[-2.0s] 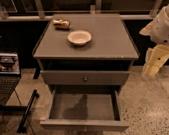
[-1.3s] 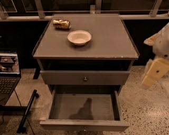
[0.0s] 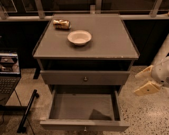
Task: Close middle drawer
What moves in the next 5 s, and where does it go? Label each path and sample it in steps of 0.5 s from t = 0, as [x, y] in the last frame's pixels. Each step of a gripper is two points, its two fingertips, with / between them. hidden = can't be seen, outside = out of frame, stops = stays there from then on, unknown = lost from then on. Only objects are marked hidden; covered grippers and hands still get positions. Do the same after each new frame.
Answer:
robot gripper with yellow fingers: [135, 76]/[134, 92] [135, 81]/[134, 87] [133, 89]/[133, 92] [129, 98]/[129, 100] [125, 100]/[125, 102] [122, 104]/[122, 106] [121, 112]/[121, 114] [120, 117]/[121, 119] [120, 123]/[120, 125] [119, 125]/[120, 127] [119, 127]/[119, 128]

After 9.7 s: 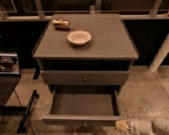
gray drawer with metal knob: [85, 105] [85, 104] [85, 103] [85, 101] [85, 99] [85, 98] [85, 97] [85, 96] [85, 94] stops
robot gripper with yellow fingers: [115, 122]/[116, 124] [112, 119]/[113, 121] [110, 115]/[111, 117] [110, 113]/[110, 114] [109, 110]/[110, 112] [109, 108]/[109, 110] [109, 108]/[109, 110] [110, 102]/[110, 104] [111, 99]/[111, 100] [110, 98]/[111, 100] [110, 96]/[110, 98]

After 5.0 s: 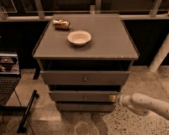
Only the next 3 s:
robot gripper with yellow fingers: [110, 96]/[110, 98] [109, 94]/[109, 96] [109, 94]/[109, 96] [110, 96]/[110, 98] [111, 99]/[111, 101] [110, 100]/[110, 101] [107, 100]/[107, 102]

